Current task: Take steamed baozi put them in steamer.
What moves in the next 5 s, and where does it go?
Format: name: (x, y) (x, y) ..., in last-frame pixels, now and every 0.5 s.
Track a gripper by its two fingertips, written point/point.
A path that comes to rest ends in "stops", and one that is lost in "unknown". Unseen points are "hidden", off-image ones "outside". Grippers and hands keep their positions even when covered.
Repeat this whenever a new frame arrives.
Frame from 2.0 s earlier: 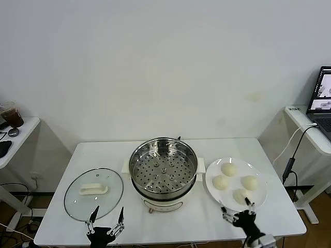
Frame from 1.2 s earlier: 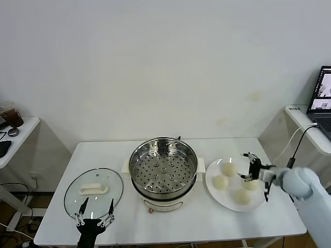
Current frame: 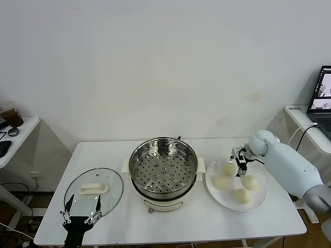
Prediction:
white baozi: (229, 169) (229, 169) (225, 165) (209, 149) (193, 132) (166, 152) (162, 154) stops
robot's left gripper: (72, 195)/(98, 195) (70, 194)/(96, 194) (70, 193)/(96, 193) (71, 189)/(97, 190) (66, 187)/(93, 188) (63, 185)/(91, 186) (62, 186)/(89, 186) (61, 185)/(89, 186) (58, 182)/(86, 182) (60, 182)/(87, 182) (57, 184)/(84, 184)
robot's right gripper: (230, 162)/(234, 177) (227, 164)/(230, 176) (228, 165)/(230, 172) (226, 144)/(228, 151) (185, 131)/(190, 138) (157, 153)/(166, 158) (157, 155)/(167, 158) (153, 150)/(170, 155) (169, 133)/(183, 147) (217, 151)/(226, 169) (227, 168)/(234, 186)

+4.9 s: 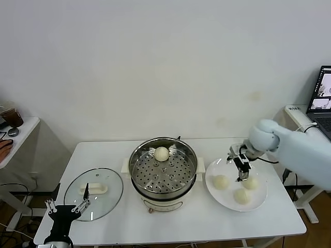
white baozi: (221, 182) (221, 182) (221, 182) (222, 179) (226, 164) (196, 146) (162, 153) (149, 163) (146, 166) stops
robot's left gripper: (57, 184)/(85, 184) (54, 185)/(82, 184) (54, 185)/(82, 185) (54, 184)/(82, 184) (59, 180)/(87, 180) (62, 176)/(89, 178) (57, 176)/(85, 177) (57, 175)/(85, 175) (57, 175)/(85, 175) (58, 173)/(86, 173) (62, 174)/(89, 175)
robot's right gripper: (227, 166)/(235, 184) (221, 173)/(228, 190) (218, 176)/(223, 190) (221, 177)/(224, 186) (227, 163)/(229, 170) (196, 140)/(198, 148) (160, 152)/(162, 160) (150, 161)/(151, 169) (146, 163)/(146, 173) (160, 149)/(164, 168) (212, 154)/(222, 173)

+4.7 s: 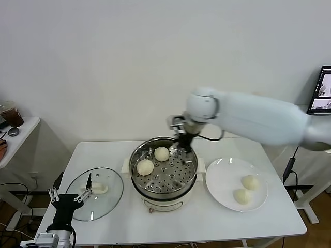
white baozi: (242, 196) (242, 196) (242, 196) (241, 195) (241, 195) (240, 189) (226, 154) (205, 162) (184, 170) (163, 178) (163, 178)
robot's left gripper: (61, 172)/(88, 173) (62, 174)/(89, 175) (59, 178)/(86, 178) (56, 179)/(84, 179) (56, 179)/(83, 179) (56, 178)/(84, 178) (56, 175)/(84, 175) (52, 175)/(80, 175) stops
robot's right gripper: (177, 150)/(184, 168) (231, 163)/(241, 182) (246, 182)/(255, 201) (242, 185)/(249, 203) (238, 189)/(242, 202) (240, 188)/(242, 195) (224, 150)/(227, 157) (171, 149)/(178, 156) (156, 171)/(167, 175) (155, 177)/(169, 181) (158, 161)/(178, 168)

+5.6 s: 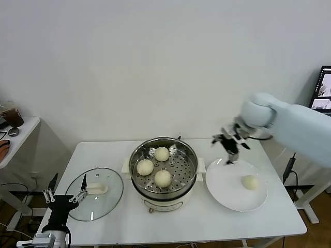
white baozi: (250, 182) (250, 182) (250, 182) (250, 182) (249, 181) (242, 165) (209, 143) (180, 153) (179, 160) stops
robot's right gripper: (212, 149)/(223, 167) (250, 166)/(258, 185) (251, 172)/(257, 190) (247, 175)/(252, 191) (249, 178)/(252, 188) (245, 164)/(247, 173) (207, 138)/(210, 149) (180, 152)/(183, 162) (180, 159)/(182, 169) (179, 151)/(181, 169) (176, 144)/(176, 164)

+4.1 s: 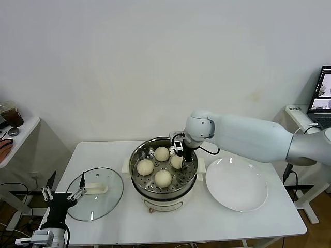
glass lid with cream handle: (94, 194) (94, 194) (94, 194) (94, 194) (94, 194) (94, 194) (94, 194) (94, 194) (94, 193) (89, 186) (82, 173)
robot's left gripper: (53, 171)/(81, 172) (53, 171)/(81, 172) (55, 172)/(82, 172) (60, 172)/(87, 173) (55, 172)/(83, 176) (74, 182)/(87, 194) (91, 184)/(94, 196) (94, 174)/(95, 186) (93, 174)/(93, 181) (89, 175)/(89, 176) (71, 160)/(72, 162)
robot's right gripper: (180, 159)/(182, 169) (178, 150)/(181, 168) (177, 141)/(175, 161) (185, 133)/(174, 151) (237, 141)/(216, 150) (268, 179)/(245, 181) (271, 196)/(248, 197) (268, 200)/(245, 201) (266, 201)/(243, 201) (262, 200)/(240, 201) (256, 199)/(234, 201)

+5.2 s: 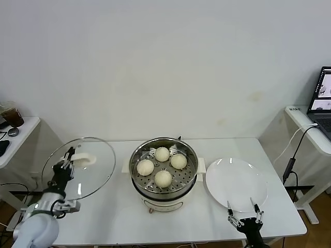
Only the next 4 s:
glass lid with cream handle: (79, 168) (108, 165) (138, 162) (161, 161) (163, 164) stops
robot's left gripper: (71, 149)/(72, 150) (109, 137)/(110, 139) (144, 137)/(144, 139) (157, 139)/(157, 141) (162, 144)/(162, 146) (162, 144)/(163, 148) (154, 146)/(161, 160) (116, 173)/(140, 184) (97, 207)/(120, 209)
robot's right gripper: (253, 199)/(231, 201) (248, 198)/(226, 201) (246, 198)/(224, 201) (245, 199)/(224, 202) (244, 200)/(223, 203) (244, 200)/(223, 203) (244, 199)/(222, 203) (243, 201)/(222, 205) (234, 209)/(213, 213)

